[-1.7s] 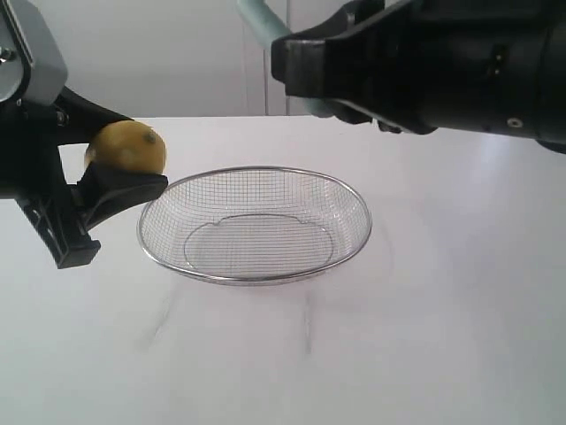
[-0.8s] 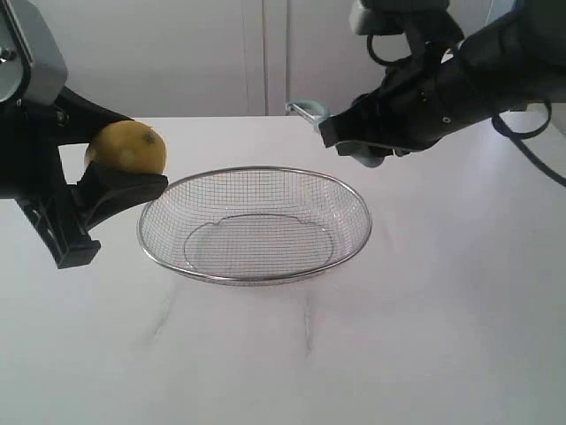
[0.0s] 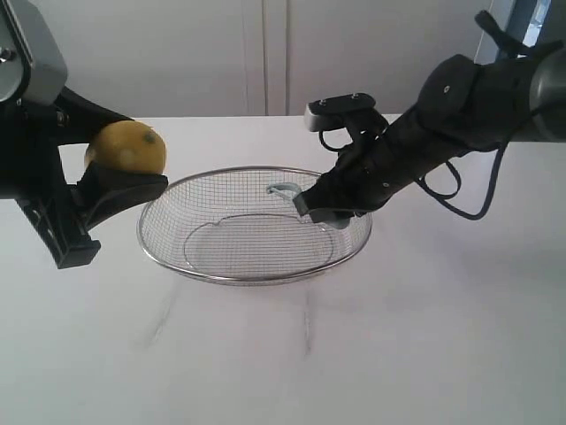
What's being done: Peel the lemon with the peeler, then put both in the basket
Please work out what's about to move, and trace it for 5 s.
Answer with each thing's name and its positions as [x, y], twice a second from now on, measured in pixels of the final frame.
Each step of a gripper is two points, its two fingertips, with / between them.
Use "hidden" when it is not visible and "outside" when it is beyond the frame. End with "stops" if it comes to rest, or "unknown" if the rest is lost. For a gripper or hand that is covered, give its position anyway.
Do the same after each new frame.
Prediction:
yellow lemon: [126, 155] [126, 155] [126, 155] [126, 155] [126, 155] [129, 133] [137, 77] [199, 111] [209, 176] [213, 203] [218, 212]
teal peeler: [311, 206] [311, 210] [312, 223] [307, 227] [302, 231] stops
oval wire mesh basket: [255, 225] [256, 221] [266, 215] [269, 215] [272, 216] stops
robot's left gripper: [128, 127]/[165, 183] [128, 127]/[165, 183] [128, 127]/[165, 183] [128, 127]/[165, 183] [128, 127]/[165, 183] [128, 127]/[165, 183] [123, 90]/[168, 134] [209, 97]/[243, 125] [207, 173]/[235, 198] [212, 195]/[239, 218] [212, 205]/[239, 227]
robot's right gripper: [311, 218]/[328, 212] [309, 225]/[327, 220] [311, 245]/[328, 240] [304, 246]/[333, 238] [301, 170]/[337, 161] [333, 102]/[333, 102] [542, 141]/[542, 140] [543, 220]/[544, 219] [543, 213]/[543, 213] stops

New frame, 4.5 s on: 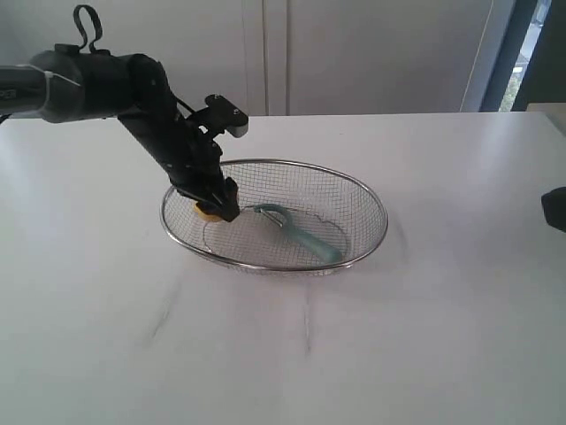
yellow lemon: [213, 202] [217, 212] [232, 216] [229, 218] [227, 218] [227, 218] [226, 217] [224, 215] [221, 213] stops
teal peeler: [299, 234] [299, 234] [296, 234] [295, 234] [295, 234] [295, 234] [294, 232] [291, 226] [288, 220] stops
oval wire mesh basket: [274, 216] [274, 216] [274, 216] [274, 216] [274, 216] [274, 216] [273, 215] [269, 210] [265, 206] stops
robot's left gripper: [212, 195]/[239, 218] [212, 205]/[239, 227] [206, 206]/[242, 238] [194, 184]/[217, 206] [122, 129]/[125, 130] outside/[2, 163] outside/[1, 197] outside/[1, 196] outside outside outside
robot's right gripper: [543, 213]/[544, 213] [544, 212]/[544, 212] [544, 212]/[544, 212] [559, 217]/[559, 217] [419, 241]/[419, 241] [358, 283]/[358, 283] [353, 274]/[353, 273] [355, 248]/[355, 248] [387, 170]/[387, 170] outside outside

